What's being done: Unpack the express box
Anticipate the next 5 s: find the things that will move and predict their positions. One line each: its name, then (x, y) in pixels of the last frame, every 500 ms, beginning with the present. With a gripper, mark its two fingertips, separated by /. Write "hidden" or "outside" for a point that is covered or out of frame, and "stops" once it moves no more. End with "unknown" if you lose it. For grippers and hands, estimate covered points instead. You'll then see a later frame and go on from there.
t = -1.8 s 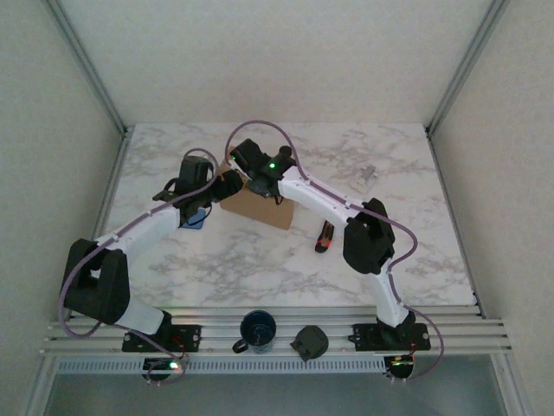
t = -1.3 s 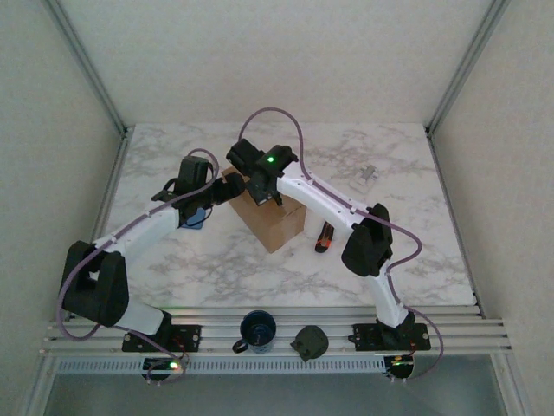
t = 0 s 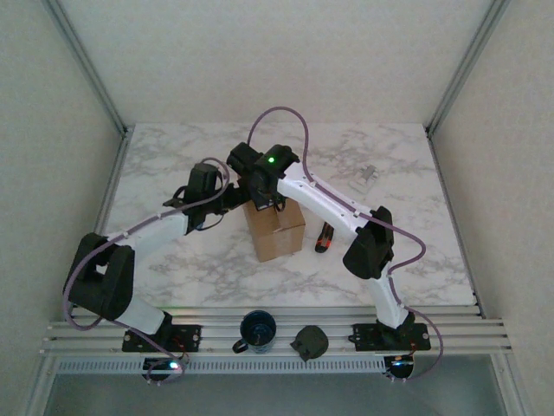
brown cardboard box: (271, 216) (274, 213) (278, 208) (281, 207) (281, 207) (276, 209) (271, 210) stops
robot's left gripper: (239, 200)/(257, 189) (239, 199)/(257, 190) (238, 199)/(258, 190) (236, 189)/(259, 182) (246, 190)/(274, 186) (251, 195)/(279, 193) (247, 192)/(270, 191) (244, 189)/(270, 188) (250, 182)/(275, 182) (252, 193)/(278, 193) (251, 192)/(277, 192)
robot's right gripper: (274, 197)/(274, 197) (284, 189)/(284, 189) (305, 179)/(305, 179) (305, 180)/(305, 180) (300, 182)/(300, 182) (297, 186)/(297, 186) stops

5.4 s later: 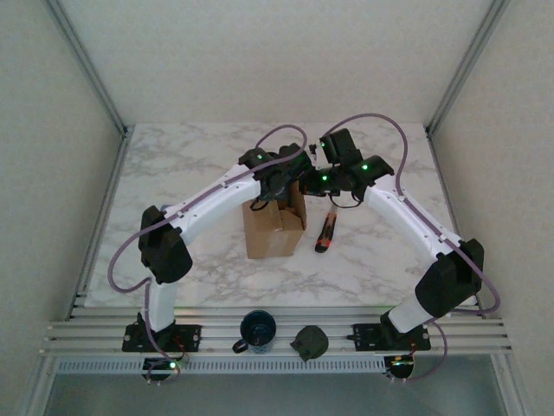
brown cardboard box: (274, 211) (275, 213) (273, 215) (270, 215) (270, 213) (272, 213) (272, 199) (269, 195) (261, 194) (262, 197) (265, 201)
brown teddy bear: (278, 205) hidden hidden hidden (275, 208) (276, 207) (275, 195) (273, 192) hidden hidden hidden
robot's left gripper: (250, 191)/(275, 190) (250, 192)/(279, 191) (243, 210)/(266, 210) (247, 200)/(274, 199) (225, 176)/(255, 171) (214, 178)/(243, 174) (241, 190)/(270, 189) (237, 195)/(265, 194) (236, 189)/(263, 188) (225, 178)/(253, 175) (246, 189)/(269, 187)
robot's right gripper: (300, 187)/(300, 187) (301, 188)/(301, 188) (299, 188)/(310, 191) (292, 188)/(313, 190) (279, 196)/(303, 195) (298, 201)/(298, 201) (295, 190)/(295, 190) (290, 190)/(290, 190) stops

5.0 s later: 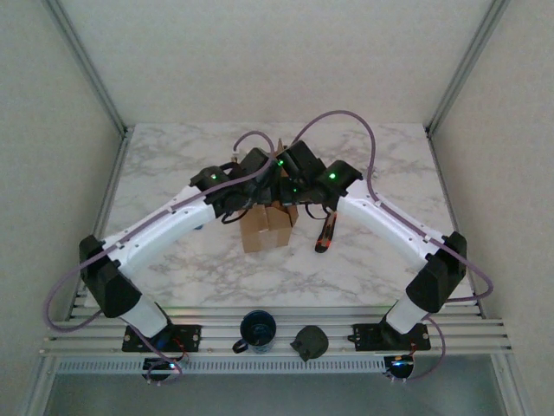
brown cardboard box: (265, 201) (267, 200) (264, 193) (261, 188) (258, 198) (258, 201) (258, 211) (259, 215) (262, 211) (271, 191) (282, 180)
brown teddy bear: hidden hidden hidden hidden hidden (260, 195) (258, 204) (258, 207) (260, 204) (269, 189) (279, 182)
robot's left gripper: (246, 188)/(269, 187) (245, 199)/(266, 199) (248, 194)/(258, 193) (249, 189)/(249, 189) (241, 194)/(241, 194) (216, 199)/(216, 199) (231, 193)/(231, 193) (234, 195)/(234, 195) (233, 197)/(233, 197) (226, 170)/(248, 166) (226, 167)/(256, 174)
robot's right gripper: (289, 192)/(289, 192) (290, 191)/(290, 191) (288, 185)/(288, 185) (287, 182)/(287, 182) (286, 190)/(286, 190) (288, 191)/(288, 191) (290, 184)/(302, 184) (278, 171)/(302, 171) (284, 199)/(296, 199) (283, 170)/(283, 170) (288, 158)/(288, 158)

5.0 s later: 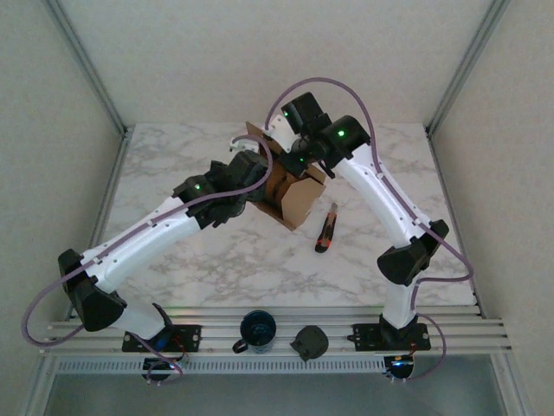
brown cardboard box: (282, 180) (280, 185) (282, 185) (281, 186) (279, 190) (279, 192) (279, 193) (278, 195) (277, 196) (278, 193) (274, 181)
brown teddy bear: (279, 182) (277, 185) (277, 184) (277, 184) (275, 190) (274, 192) (274, 193) (274, 195) (274, 196) (275, 193) (274, 175)
robot's left gripper: (226, 167)/(256, 174) (223, 175)/(252, 183) (227, 179)/(240, 183) (224, 175)/(224, 175) (227, 175)/(227, 175) (230, 177)/(230, 177) (232, 178)/(232, 178) (231, 181)/(231, 181) (231, 182)/(231, 182) (231, 183)/(231, 183) (222, 176)/(222, 176)
robot's right gripper: (288, 158)/(289, 158) (286, 164)/(287, 163) (287, 164)/(288, 164) (292, 165)/(292, 164) (290, 163)/(310, 158) (281, 180)/(299, 187) (256, 189)/(277, 199) (246, 180)/(266, 189) (245, 181)/(254, 184) (255, 181)/(255, 181) (275, 166)/(275, 166)

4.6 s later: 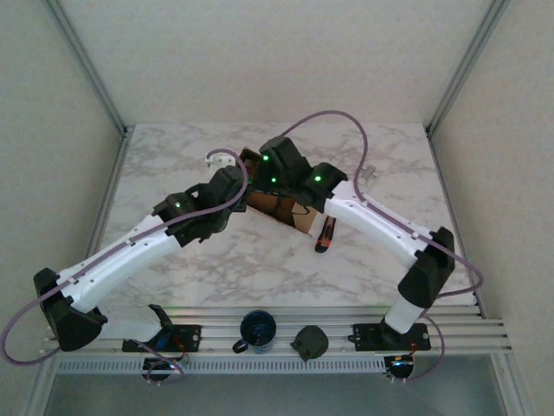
brown cardboard box: (278, 192) (273, 179) (265, 179) (261, 176) (264, 170) (267, 170) (270, 170) stops
brown teddy bear: (275, 192) (274, 171) (310, 146) (390, 159) (391, 209) (395, 211) (398, 213) (402, 215) (406, 219) (402, 223) (399, 225)
robot's left gripper: (229, 182)/(229, 182) (223, 176)/(223, 176) (219, 181)/(219, 181) (215, 183)/(215, 183) (218, 175)/(219, 175) (227, 171)/(227, 171) (213, 168)/(233, 165) (211, 126)/(237, 121) (201, 133)/(229, 127) (203, 143)/(231, 138) (192, 145)/(227, 137)
robot's right gripper: (258, 179)/(258, 179) (279, 163)/(279, 163) (321, 114)/(321, 114) (392, 130)/(392, 130) (399, 186)/(399, 186) (404, 188)/(404, 188) (401, 188)/(401, 188) (415, 187)/(415, 187) (409, 193)/(409, 193) (380, 214)/(380, 214) (366, 200)/(398, 191)

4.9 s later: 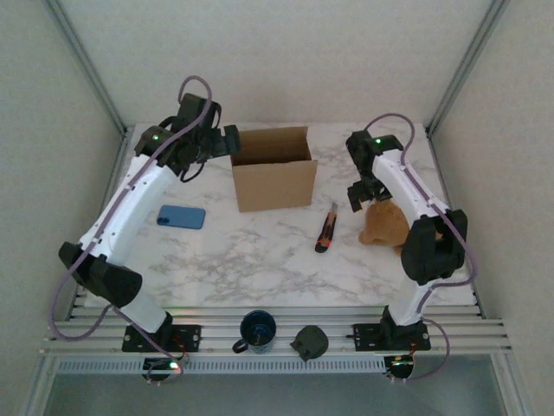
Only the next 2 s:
brown teddy bear: (398, 225) (402, 226) (404, 223) (406, 216) (408, 211)
robot's left gripper: (196, 146)/(231, 138) (165, 169)/(199, 160) (142, 210)/(174, 198) (132, 207)/(162, 195) (140, 203)/(170, 194)
robot's right gripper: (364, 208)/(395, 198) (384, 186)/(415, 190) (361, 217)/(392, 217) (366, 197)/(397, 200) (368, 190)/(398, 193)

